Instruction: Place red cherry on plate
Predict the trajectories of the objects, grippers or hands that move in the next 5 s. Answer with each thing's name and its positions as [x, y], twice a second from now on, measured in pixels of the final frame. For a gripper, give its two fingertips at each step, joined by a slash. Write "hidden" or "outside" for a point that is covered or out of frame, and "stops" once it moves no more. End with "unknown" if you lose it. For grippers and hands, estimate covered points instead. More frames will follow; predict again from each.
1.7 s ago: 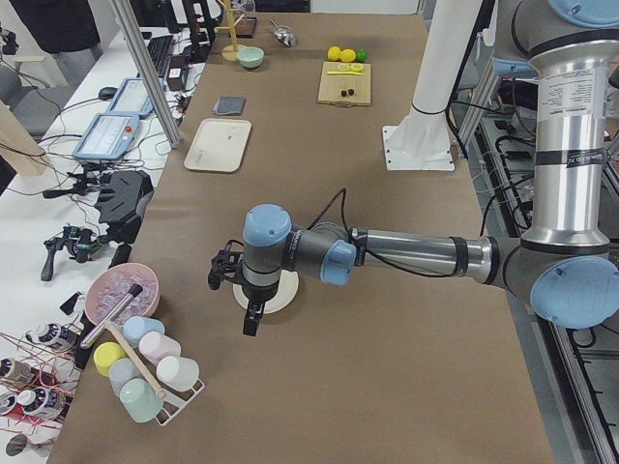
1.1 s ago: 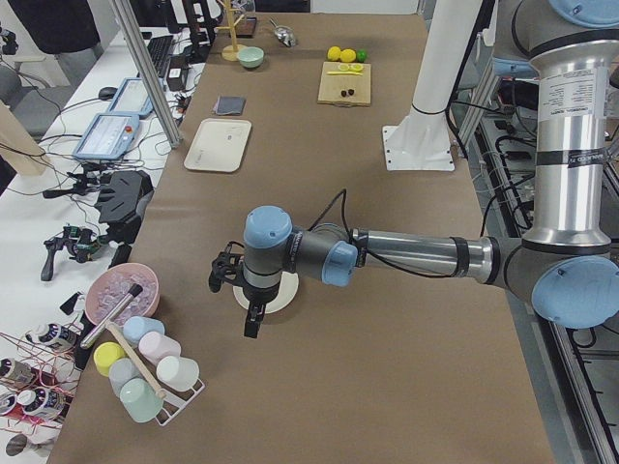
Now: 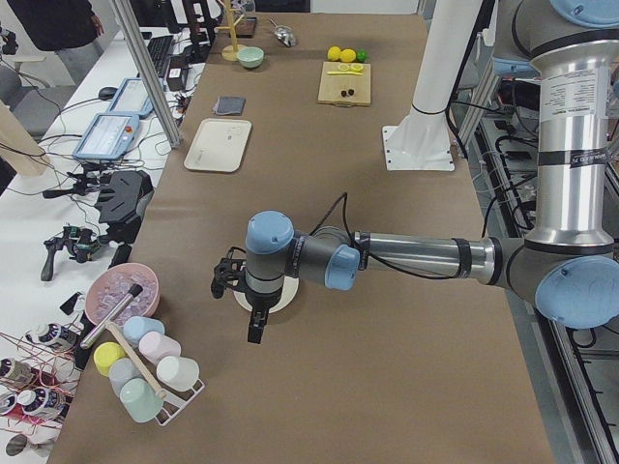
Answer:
cream round plate: [266, 284] [266, 284] [266, 284] [266, 284] [266, 284] [266, 284] [266, 284] [266, 284] [276, 279] [283, 274] [280, 258]
robot's left gripper: [256, 339]/[265, 307] [256, 339]/[265, 307] [258, 341]/[267, 309] [257, 338]/[265, 305] [252, 311]/[261, 279] [250, 318]/[260, 288] [262, 322]/[270, 293] [273, 322]/[281, 295] [276, 315]/[281, 297] [275, 305]/[276, 303] [267, 277]/[267, 275]

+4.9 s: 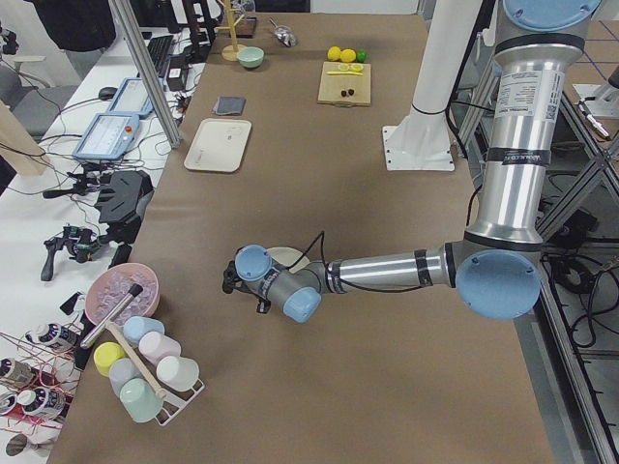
cream round plate: [280, 273] [281, 220] [283, 167] [289, 137] [299, 136] stops
robot's left gripper: [269, 290]/[269, 288] [256, 239]/[256, 238] [269, 179]/[269, 178] [295, 151]/[294, 150] [304, 153]/[304, 152] [305, 159]/[304, 153] [295, 167]/[293, 146] [270, 174]/[274, 154] [258, 181]/[264, 160] stops
robot's right gripper: [305, 5]/outside [304, 5]/outside [303, 5]/outside [303, 5]/outside [297, 10]/[298, 3] [298, 27]/[300, 21] [311, 53]/[312, 47] [330, 73]/[329, 66] [344, 92]/[341, 83] [344, 98]/[341, 88] [342, 94]/[341, 92]

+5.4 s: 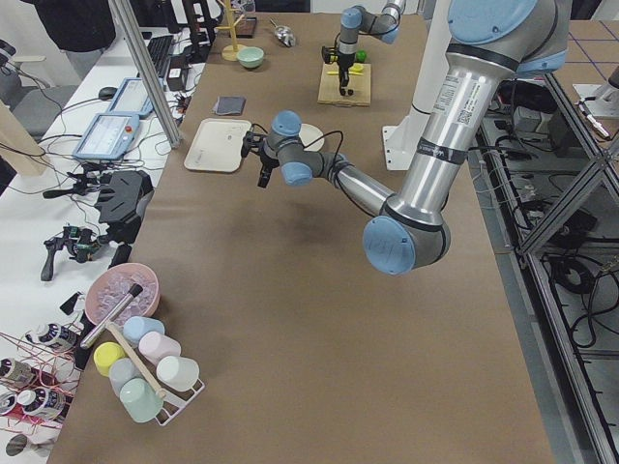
dark red cherry pair: [347, 93] [333, 101] [320, 110] [309, 125] [298, 139] stops
robot's left gripper: [260, 186]/[266, 165] [260, 186]/[266, 165] [260, 191]/[266, 170] [260, 202]/[266, 181] [258, 208]/[264, 187] [240, 243]/[251, 219] [218, 295]/[235, 267] [225, 330]/[240, 296] [239, 346]/[253, 310] [249, 357]/[262, 320] [261, 364]/[271, 326]
robot's right gripper: [340, 92]/[339, 90] [331, 91]/[331, 89] [311, 110]/[311, 108] [296, 127]/[297, 125] [291, 135]/[292, 128] [288, 120]/[291, 108] [296, 73]/[299, 61] [296, 35]/[295, 23] [286, 22]/[284, 12] [296, 6]/outside [299, 2]/outside

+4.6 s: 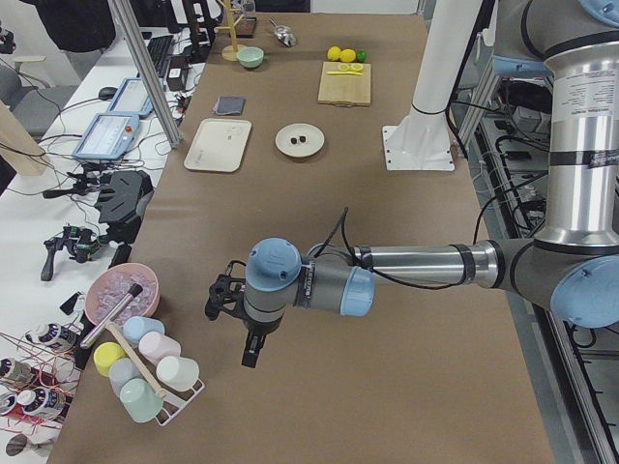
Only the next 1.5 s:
robot's left gripper: [251, 358]/[263, 321] [260, 363]/[270, 325] [247, 347]/[257, 311] [245, 342]/[254, 306]

